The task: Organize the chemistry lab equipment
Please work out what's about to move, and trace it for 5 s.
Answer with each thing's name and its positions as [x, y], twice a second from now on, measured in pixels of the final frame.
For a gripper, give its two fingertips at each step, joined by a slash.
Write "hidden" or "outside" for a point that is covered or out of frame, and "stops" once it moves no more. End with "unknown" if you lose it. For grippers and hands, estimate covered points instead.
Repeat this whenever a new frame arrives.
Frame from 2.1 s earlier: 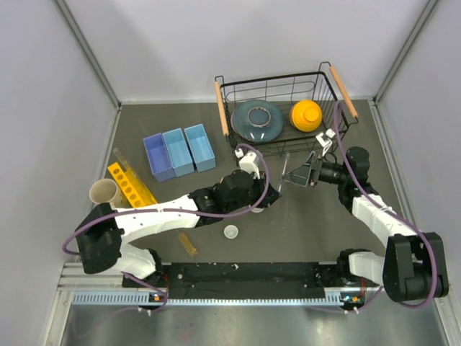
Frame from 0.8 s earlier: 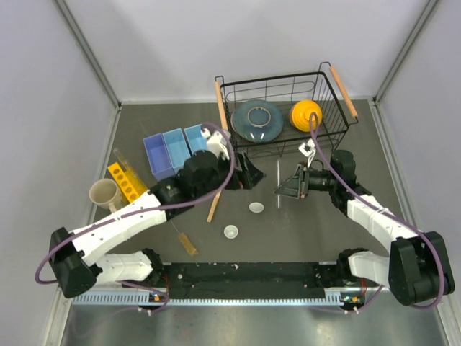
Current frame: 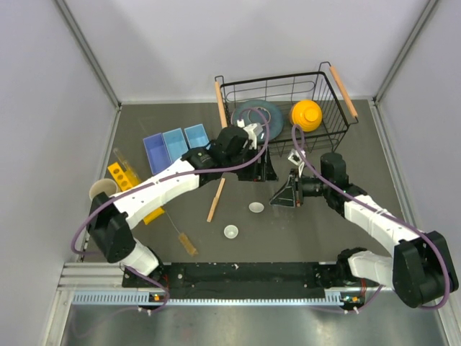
clear glass test tube: [274, 200] [273, 201] [274, 204] [241, 200] hidden hidden hidden hidden hidden hidden [131, 172]
robot's left gripper: [263, 179]/[277, 179] [270, 182]/[276, 182] [269, 186]/[272, 186] [238, 192]/[241, 192] [162, 180]/[166, 179] [142, 177]/[146, 176] [137, 177]/[141, 176] [139, 180]/[143, 179] [137, 190]/[150, 185] [131, 186]/[156, 175] [178, 197]/[196, 195]
robot's right gripper: [269, 201]/[269, 200] [268, 204]/[269, 202] [269, 208]/[270, 206] [275, 209]/[276, 193] [281, 208]/[282, 190] [282, 207]/[283, 190] [282, 207]/[283, 190] [282, 207]/[284, 190] [283, 206]/[284, 190] [286, 205]/[289, 187] [292, 195]/[297, 175]

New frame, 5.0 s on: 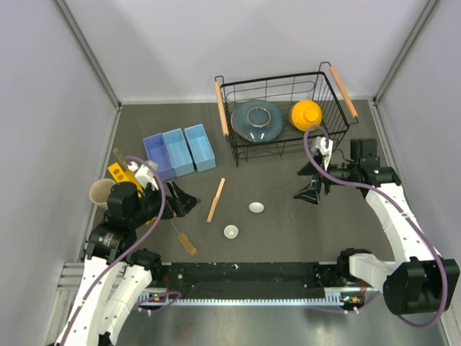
small white crucible: [230, 231] [230, 231] [230, 231] [230, 231] [230, 231] [230, 231] [230, 229] [213, 188] [193, 137] [199, 134] [199, 143]
robot's left gripper: [181, 200]/[199, 199] [187, 208]/[204, 208] [195, 214]/[209, 211] [219, 226]/[230, 226] [221, 228]/[229, 229] [223, 230]/[226, 231] [225, 228]/[225, 228] [201, 185]/[201, 185] [189, 137]/[189, 137] [193, 137]/[193, 137] [192, 142]/[196, 142]
robot's right gripper: [292, 195]/[297, 174] [271, 217]/[269, 195] [256, 222]/[256, 201] [277, 211]/[281, 191] [286, 211]/[290, 191] stops

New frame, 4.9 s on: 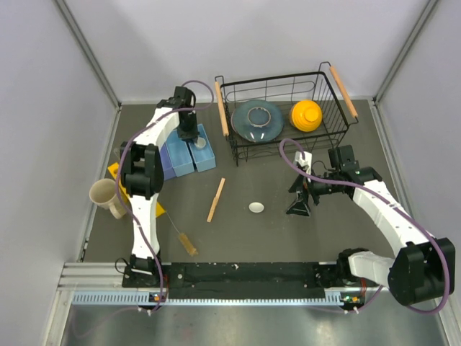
shallow white lid: [256, 208] [256, 208] [256, 208] [256, 208] [256, 208] [256, 208] [256, 208] [247, 201] [207, 164] [199, 151] [203, 154]
robot's left gripper: [193, 142]/[195, 142] [192, 139]/[197, 138] [172, 145]/[192, 140] [217, 208]/[230, 201] [238, 222]/[250, 211] [250, 216]/[258, 207] [252, 211]/[253, 209] [249, 206]/[249, 206] [191, 166]/[191, 166] [196, 148]/[196, 148] [199, 155]/[199, 155]

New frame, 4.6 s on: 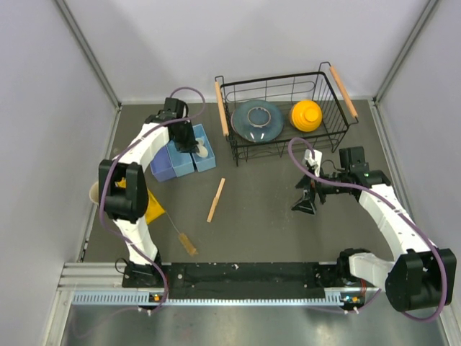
wooden test tube clamp: [216, 200] [216, 200] [216, 200] [216, 200] [216, 200] [216, 200] [216, 200] [216, 200] [215, 200] [188, 162] [178, 143]
robot's left gripper: [197, 151]/[197, 151] [199, 156]/[200, 156] [195, 153]/[202, 151] [174, 137]/[195, 131] [179, 168]/[200, 166] [197, 200]/[219, 201] [201, 210]/[224, 211] [210, 209]/[220, 211] [214, 210]/[216, 210] [188, 175]/[190, 174] [179, 153]/[181, 152]

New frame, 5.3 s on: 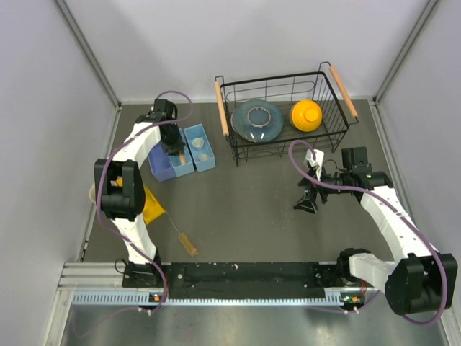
wire-handled bristle brush: [181, 235] [181, 235] [181, 235] [181, 235] [181, 235] [183, 235] [193, 232] [193, 233] [172, 187] [158, 151] [157, 152]
robot's left gripper: [180, 154]/[182, 154] [176, 156]/[186, 153] [165, 150]/[187, 141] [181, 200]/[203, 196] [183, 231]/[206, 223] [177, 244]/[199, 233] [188, 239]/[196, 235] [192, 233]/[192, 233] [172, 186]/[172, 186] [155, 148]/[155, 148] [149, 154]/[165, 151]

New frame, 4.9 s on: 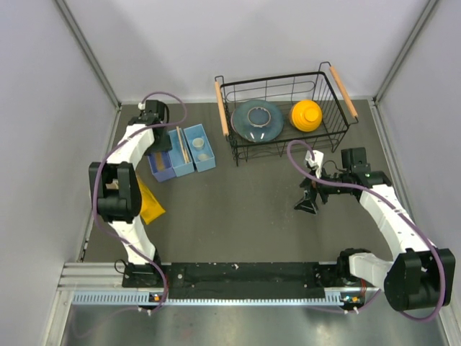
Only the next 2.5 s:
robot's left gripper: [151, 154]/[164, 151] [139, 138]/[164, 131] [154, 165]/[177, 162] [157, 186]/[179, 186] [151, 188]/[174, 191] [147, 193]/[171, 197]
robot's right gripper: [294, 206]/[300, 186] [306, 191]/[318, 170] [327, 159]/[352, 140] [350, 143]/[384, 137] [355, 141]/[389, 139] [355, 140]/[388, 140]

